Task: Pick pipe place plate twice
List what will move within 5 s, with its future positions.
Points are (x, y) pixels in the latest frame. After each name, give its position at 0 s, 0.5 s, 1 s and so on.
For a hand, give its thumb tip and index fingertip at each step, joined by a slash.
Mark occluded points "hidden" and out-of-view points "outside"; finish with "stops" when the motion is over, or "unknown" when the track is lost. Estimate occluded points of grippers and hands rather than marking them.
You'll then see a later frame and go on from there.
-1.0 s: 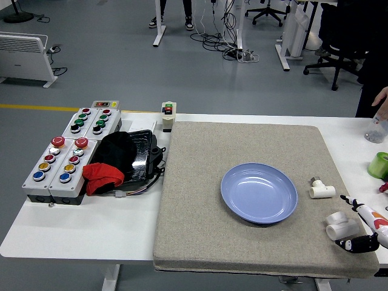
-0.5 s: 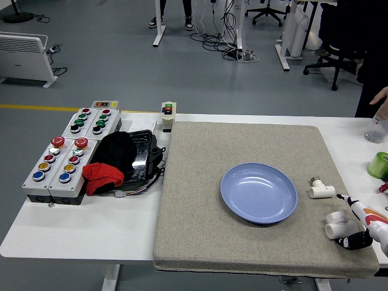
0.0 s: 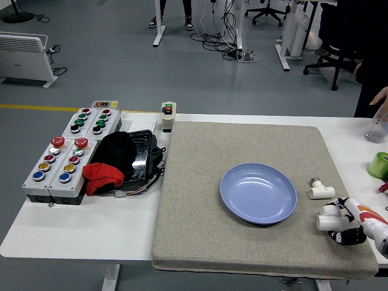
large white pipe tee fitting: (332, 219) (294, 183) (264, 195) (270, 203) stops
small white pipe tee with metal thread: (321, 189) (321, 189) (321, 189) (321, 189) (321, 189) (321, 189) (303, 172) (255, 178) (231, 189) stops
white and black robot hand: (329, 233)/(326, 205) (291, 196)/(287, 167) (267, 204)/(265, 164) (299, 192)/(305, 153) (304, 195)/(310, 164) (309, 198)/(312, 173) (292, 183)/(291, 165) (258, 181)/(250, 164) (245, 173)/(240, 140) (283, 149)/(292, 113) (343, 148)/(361, 124)
human hand on the left: (355, 78)/(355, 81) (354, 78)/(354, 82) (353, 79)/(352, 81) (353, 80)/(352, 81) (353, 84)/(349, 83) (352, 85)/(348, 83) outside outside outside outside outside

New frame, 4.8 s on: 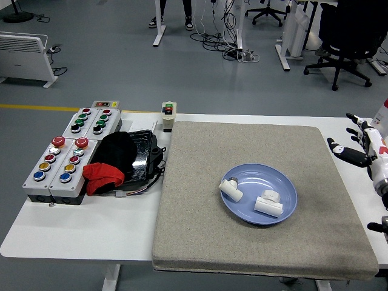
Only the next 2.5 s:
large white pipe tee fitting: (269, 204) (269, 204) (269, 204) (267, 205) (270, 197) (321, 219)
white and black robot hand: (329, 139)/(347, 115) (365, 161)/(382, 139) (370, 164)/(387, 142) stops
human hand on the left: outside outside outside (283, 201)/(249, 210) (281, 195)/(256, 201) (330, 210)/(311, 222)

